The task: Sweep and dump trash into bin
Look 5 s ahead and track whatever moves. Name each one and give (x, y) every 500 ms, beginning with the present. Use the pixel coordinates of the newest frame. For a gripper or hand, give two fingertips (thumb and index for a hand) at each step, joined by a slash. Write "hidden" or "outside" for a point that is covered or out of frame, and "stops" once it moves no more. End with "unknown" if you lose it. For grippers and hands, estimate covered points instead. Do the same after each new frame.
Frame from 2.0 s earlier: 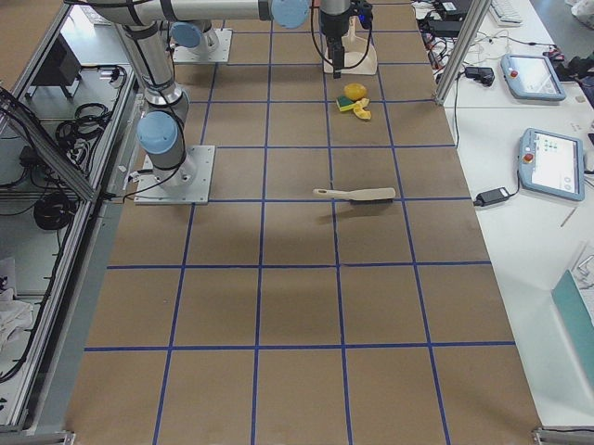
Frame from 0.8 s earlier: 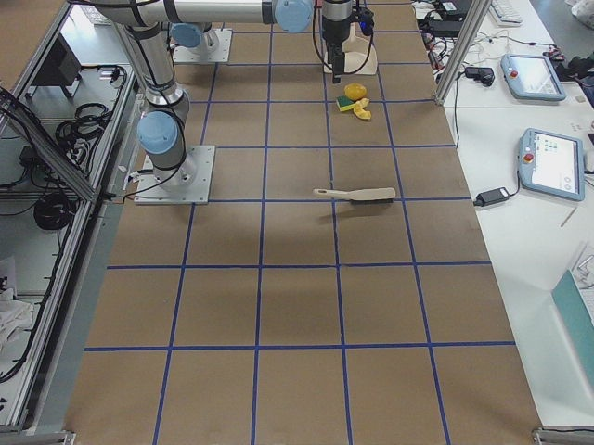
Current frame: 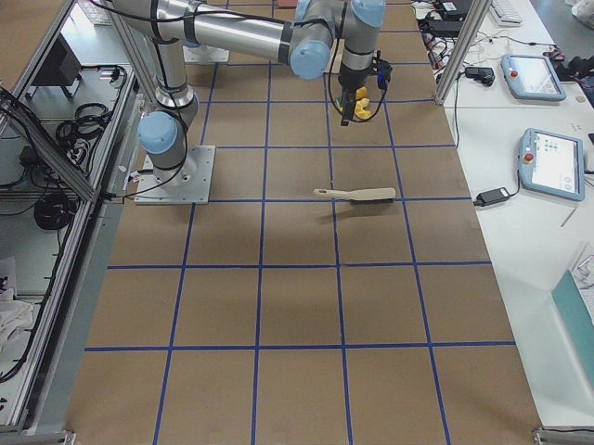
beige hand brush: (360, 195) (360, 195) (360, 195) (360, 195) (360, 195) (361, 195) (362, 194) (369, 182) (370, 167) (366, 147) (361, 127)
robot's left gripper: outside/(334, 3) outside/(340, 9) (358, 8)/(347, 18) (364, 15)/(350, 23) (364, 17)/(347, 22) (364, 20)/(346, 24) (361, 20)/(344, 23) (360, 24)/(342, 26) (360, 26)/(342, 28) (359, 30)/(343, 31) (359, 32)/(346, 33)
robot's right gripper: (337, 136)/(335, 157) (326, 176)/(324, 199) (321, 183)/(321, 205) (324, 185)/(325, 207) (324, 186)/(326, 205) (325, 191)/(326, 202) (327, 193)/(328, 199) (333, 181)/(334, 187) (335, 158)/(335, 163) (336, 133)/(336, 137) (331, 116)/(331, 119)

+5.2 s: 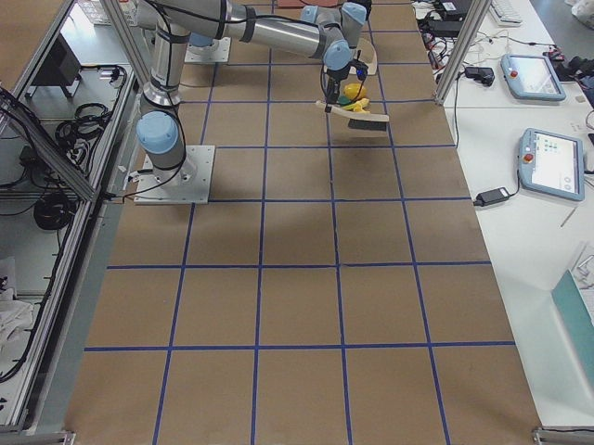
beige hand brush: (358, 118) (355, 114) (351, 111) (349, 109) (349, 107) (348, 106) (347, 104) (346, 102) (344, 100) stops
yellow croissant: (361, 108) (361, 107) (360, 106) (361, 105) (361, 103) (360, 102) (360, 100) (361, 99) (362, 97) stops
robot's right gripper: (327, 110)/(327, 113) (321, 105)/(320, 108) (320, 102)/(319, 105) (319, 101)/(318, 104) (319, 100)/(318, 102) (318, 100)/(318, 103) (318, 96)/(318, 99) (316, 94)/(315, 98) (315, 91)/(314, 95) (314, 88)/(312, 91) (315, 86)/(313, 89)

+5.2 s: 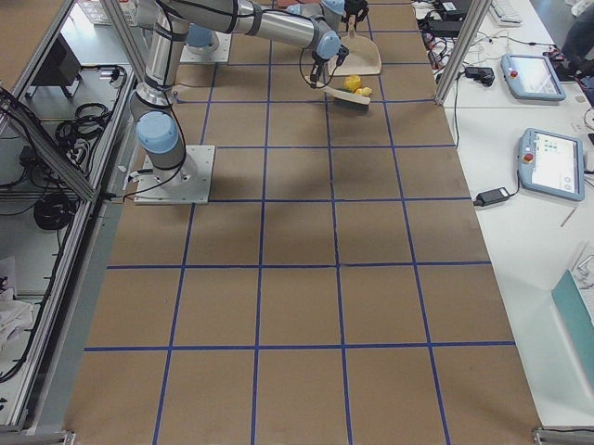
beige hand brush: (343, 96) (343, 92) (343, 89) (343, 87) (343, 84) (344, 77) (345, 72) (345, 66) (346, 61) stops
yellow oval toy food: (353, 83) (352, 79) (352, 76) (353, 74) (354, 71) (352, 65) (352, 59) (353, 53) stops
green and yellow sponge: (344, 93) (344, 89) (345, 87) (345, 84) (345, 81) (346, 75) (346, 68) (346, 62) (347, 61) (349, 65) (351, 72)
yellow croissant: (363, 93) (362, 89) (362, 86) (363, 83) (363, 80) (364, 73) (365, 68) (365, 63) (365, 60) stops
robot's right gripper: (315, 85)/(313, 88) (315, 84)/(313, 87) (316, 80)/(314, 84) (316, 80)/(314, 83) (315, 76)/(313, 79) (315, 72)/(314, 76) (318, 65)/(317, 69) (318, 59)/(317, 63) (318, 53)/(316, 57) stops

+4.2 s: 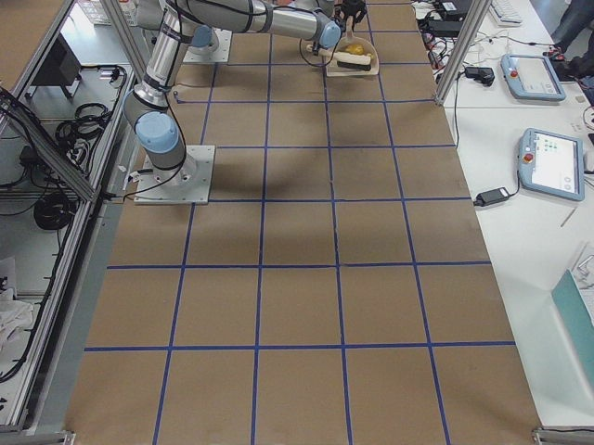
beige hand brush: (346, 59) (349, 62) (351, 64) (354, 67) (356, 71) (358, 75) (354, 78) (348, 78) (347, 71) (351, 72) (355, 73)
green and yellow sponge: (348, 61) (350, 68) (352, 75) (354, 79) (354, 78) (354, 78) (354, 77) (353, 74) (351, 69) (348, 65) (345, 61)
robot's right gripper: (318, 51)/(316, 55) (318, 50)/(317, 55) (320, 54)/(319, 58) (324, 56)/(322, 61) (324, 58)/(323, 62) (327, 67)/(326, 71) (327, 74)/(326, 78) (318, 71)/(318, 75) (317, 55)/(316, 59) (313, 46)/(312, 50) (322, 52)/(320, 56)

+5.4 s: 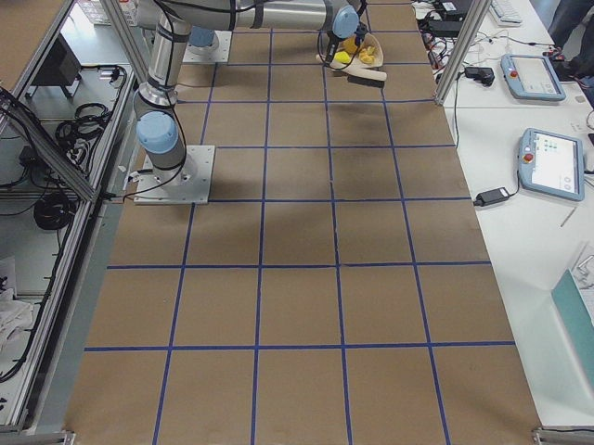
beige hand brush: (358, 73) (356, 94) (354, 113) (355, 134) (356, 164) (360, 180) (360, 185) (359, 189) (359, 194) (358, 199) (363, 222)
beige dustpan: (356, 48) (354, 25) (353, 9) hidden hidden hidden hidden hidden hidden hidden hidden
yellow croissant: (367, 55) (367, 30) (367, 13) hidden hidden hidden hidden hidden hidden hidden hidden
human hand: outside outside (529, 15)/(525, 23) (518, 14)/(513, 24) (517, 13)/(513, 23) (517, 13)/(513, 23) (517, 13)/(513, 23) (517, 13)/(513, 23) (518, 12)/(513, 21) (519, 10)/(513, 18) (517, 10)/(511, 15)
robot's left gripper: (353, 29)/(347, 29) (350, 11)/(344, 12) outside outside outside outside outside outside outside outside outside
robot's right gripper: (327, 62)/(326, 66) (322, 80)/(321, 84) (319, 100)/(318, 105) (318, 125)/(318, 131) (319, 155)/(319, 161) (323, 173)/(323, 179) (324, 181)/(325, 187) (323, 185)/(324, 191) (323, 186)/(323, 192) (323, 182)/(325, 197) (334, 171)/(336, 191)

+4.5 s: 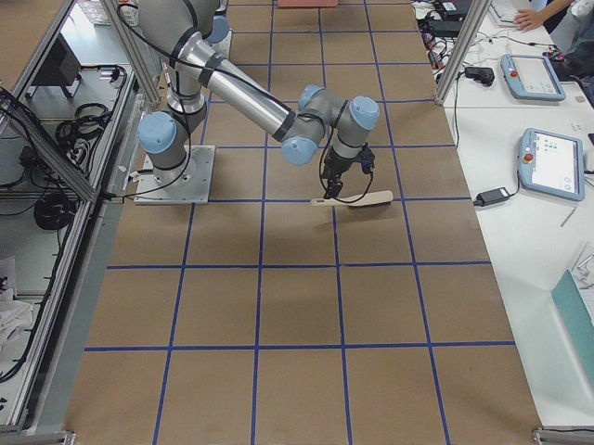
beige hand brush: (358, 199) (363, 223) (368, 246) stops
beige dustpan: hidden hidden (357, 22) (357, 37) (356, 45) (355, 49) stops
robot's left gripper: outside outside (357, 4)/(350, 5) (359, 22)/(352, 22) (358, 27)/(352, 27) (359, 26)/(352, 26) (357, 29)/(350, 29) (357, 29)/(350, 28) (360, 28)/(348, 28) (363, 23)/(351, 23) (359, 8)/(347, 9)
robot's right gripper: (323, 182)/(325, 198) (334, 170)/(336, 191) (338, 146)/(341, 166) (337, 111)/(339, 131) (336, 72)/(338, 90) (334, 65)/(336, 82) (334, 61)/(336, 79) stops

